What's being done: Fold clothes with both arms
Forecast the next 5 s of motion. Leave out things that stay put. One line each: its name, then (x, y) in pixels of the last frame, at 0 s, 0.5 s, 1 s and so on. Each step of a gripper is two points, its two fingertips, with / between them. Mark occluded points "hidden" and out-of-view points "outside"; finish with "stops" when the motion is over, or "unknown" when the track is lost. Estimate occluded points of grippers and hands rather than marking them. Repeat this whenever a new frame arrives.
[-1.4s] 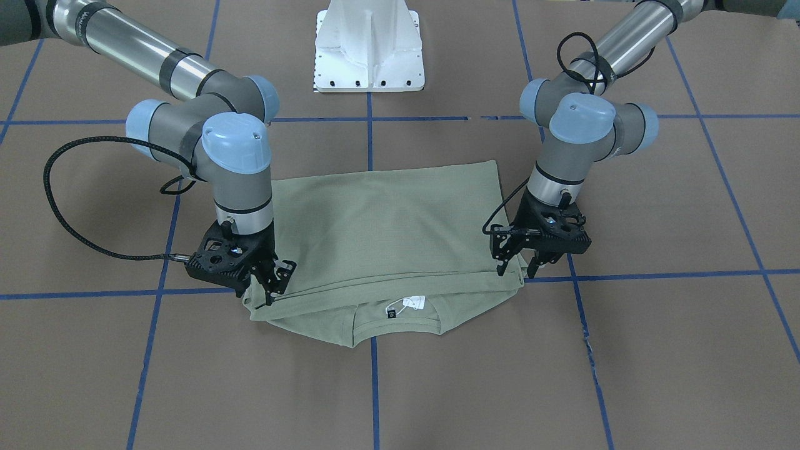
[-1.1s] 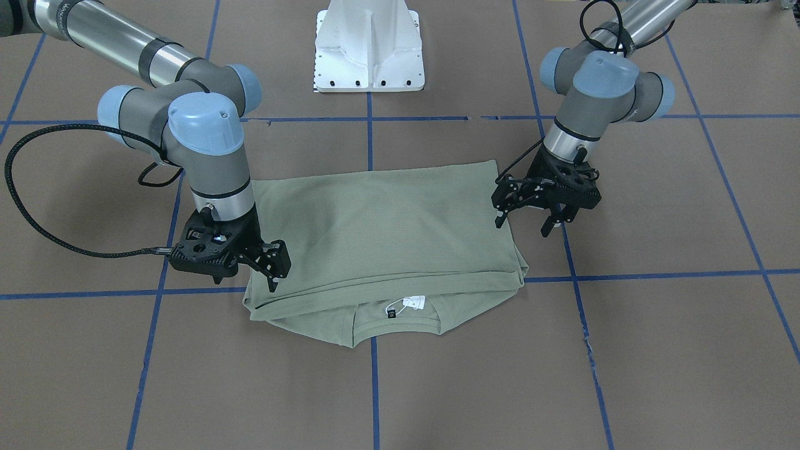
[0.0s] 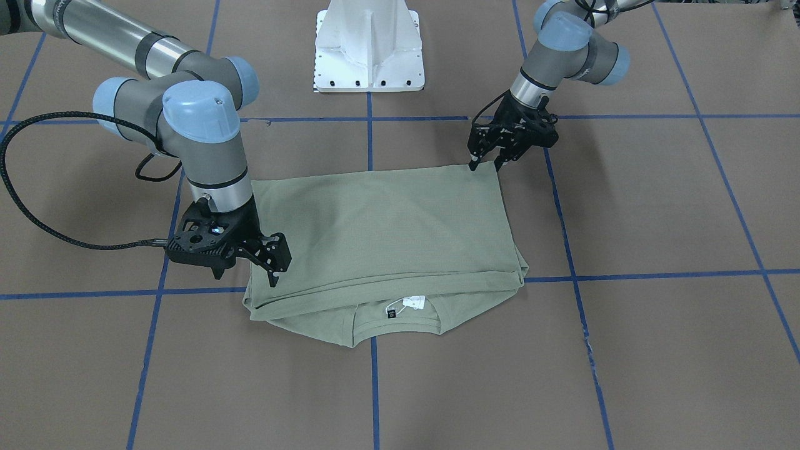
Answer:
olive green T-shirt: (385, 250) (394, 252) (404, 254) (417, 262) (445, 300) (457, 312) stops
robot's left gripper: (491, 173)/(471, 169) (489, 173)/(480, 171) (504, 172)/(503, 172) (551, 232)/(550, 232) (589, 348)/(588, 348) (606, 395)/(588, 393) (611, 369)/(558, 356) (610, 363)/(558, 350) (609, 359)/(557, 347) stops
robot's right gripper: (273, 284)/(223, 277) (275, 282)/(225, 276) (275, 282)/(226, 275) (277, 281)/(228, 274) (278, 280)/(228, 274) (288, 277)/(239, 270) (352, 289)/(311, 278) (365, 281)/(337, 273) (355, 277)/(328, 270) (352, 275)/(333, 270) (347, 270)/(345, 270)

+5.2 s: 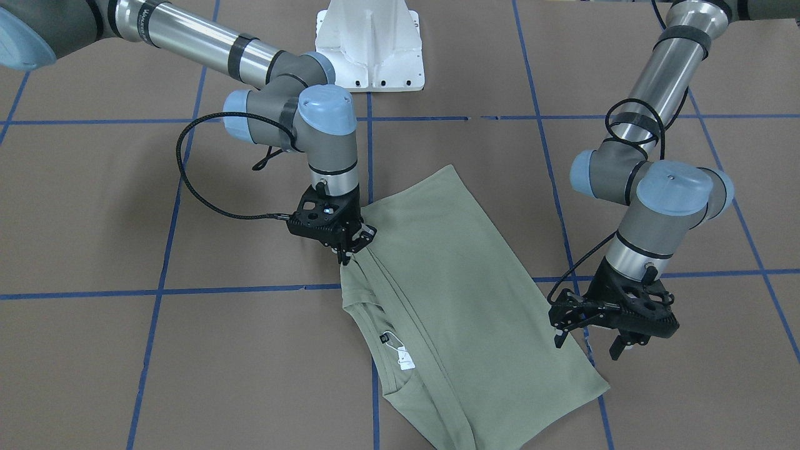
olive green T-shirt: (461, 314) (432, 293) (403, 271) (388, 260) (388, 260) (388, 260) (388, 260) (387, 260) (384, 258) stops
robot's left gripper: (610, 356)/(559, 345) (609, 356)/(558, 344) (606, 355)/(554, 343) (602, 352)/(551, 339) (601, 347)/(551, 334) (595, 342)/(546, 330) (591, 340)/(542, 328) (590, 340)/(541, 328) (588, 339)/(539, 327) stops
robot's right gripper: (346, 263)/(345, 262) (321, 187)/(320, 187) (309, 161)/(307, 161) (325, 159)/(301, 157) (348, 158)/(307, 163) (346, 152)/(318, 158) (342, 152)/(321, 157) (332, 155)/(331, 156) (326, 160)/(326, 160) (290, 153)/(289, 153) (309, 143)/(291, 143)

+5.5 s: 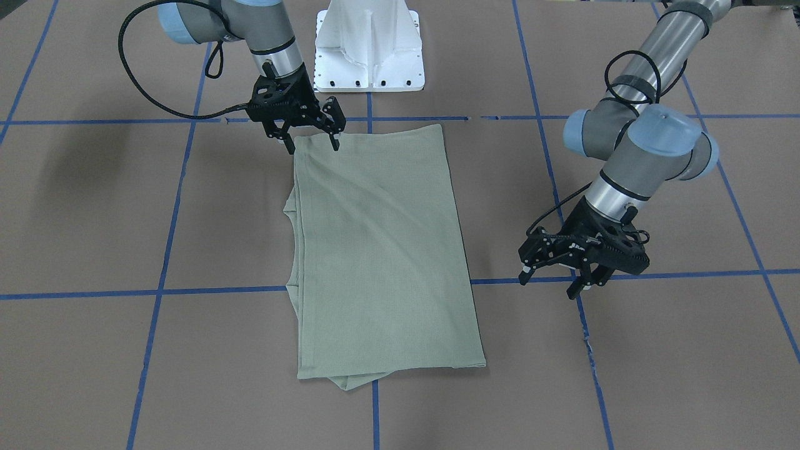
robot's left gripper: (567, 298)/(523, 285) (528, 192)/(493, 179) (489, 145)/(464, 142) (454, 138)/(430, 138) (444, 134)/(420, 134) (441, 132)/(419, 132) (436, 136)/(425, 136) stops
robot's right gripper: (335, 148)/(294, 152) (323, 148)/(288, 153) (312, 152)/(278, 156) (312, 153)/(278, 157) (312, 154)/(278, 158) (312, 155)/(278, 159) (310, 160)/(278, 161) (321, 158)/(290, 153) (337, 148)/(307, 139) (337, 150)/(308, 140) (338, 151)/(322, 146)

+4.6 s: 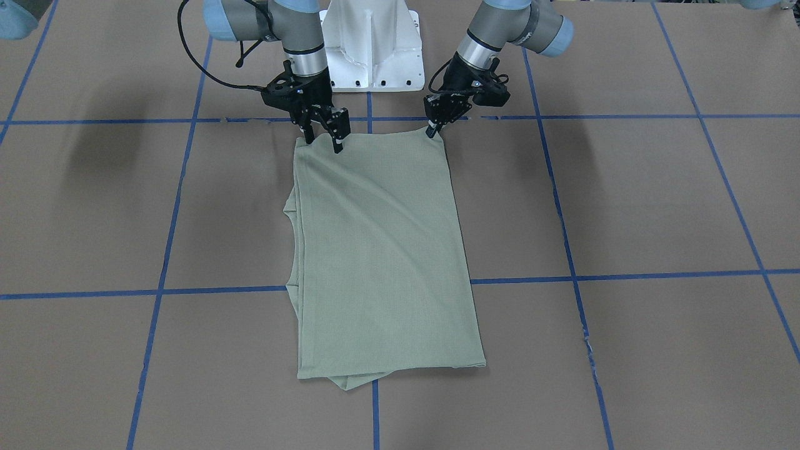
olive green T-shirt: (381, 256) (382, 256) (382, 254) (377, 187) (376, 176) (377, 200) (378, 212) (379, 219) stops
robot's left gripper: (430, 137)/(429, 137) (429, 137)/(428, 137) (425, 119)/(424, 119) (424, 38)/(423, 38) (422, 70)/(420, 70) (433, 139)/(431, 139) (446, 187)/(444, 187) (457, 227)/(455, 227) (468, 236)/(455, 236) (502, 239)/(457, 233) (506, 240)/(460, 233)
robot's right gripper: (338, 150)/(310, 141) (336, 151)/(327, 148) (336, 130)/(333, 129) (319, 71)/(317, 71) (326, 102)/(323, 102) (326, 148)/(323, 147) (335, 182)/(332, 181) (342, 226)/(339, 225) (339, 244)/(327, 240) (356, 237)/(314, 227) (374, 211)/(333, 205)

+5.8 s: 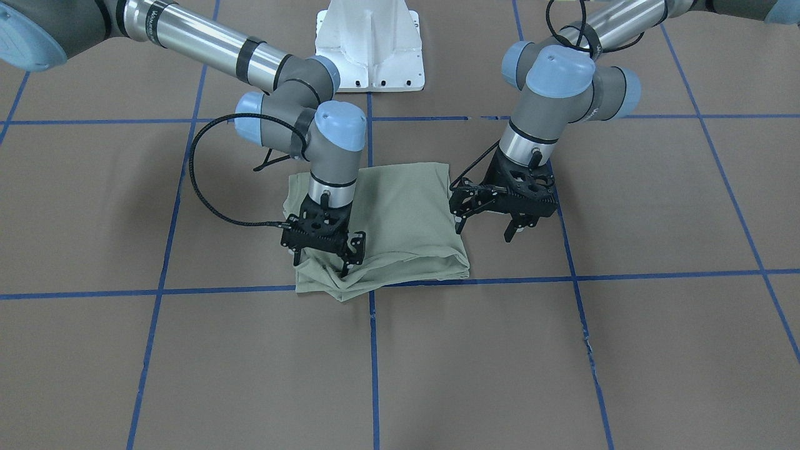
robot's left gripper: (504, 240)/(459, 232) (504, 240)/(459, 232) (490, 237)/(447, 230) (469, 240)/(427, 235) (479, 271)/(437, 271) (524, 315)/(479, 318) (541, 290)/(491, 285) (662, 245)/(602, 232) outside/(760, 201) outside/(797, 166) outside
robot's right gripper: (344, 271)/(301, 261) (291, 326)/(243, 313) (309, 315)/(259, 308) (313, 310)/(263, 305) (310, 310)/(260, 305) (305, 310)/(256, 305) (280, 309)/(229, 310) (133, 308)/(70, 320) outside outside outside

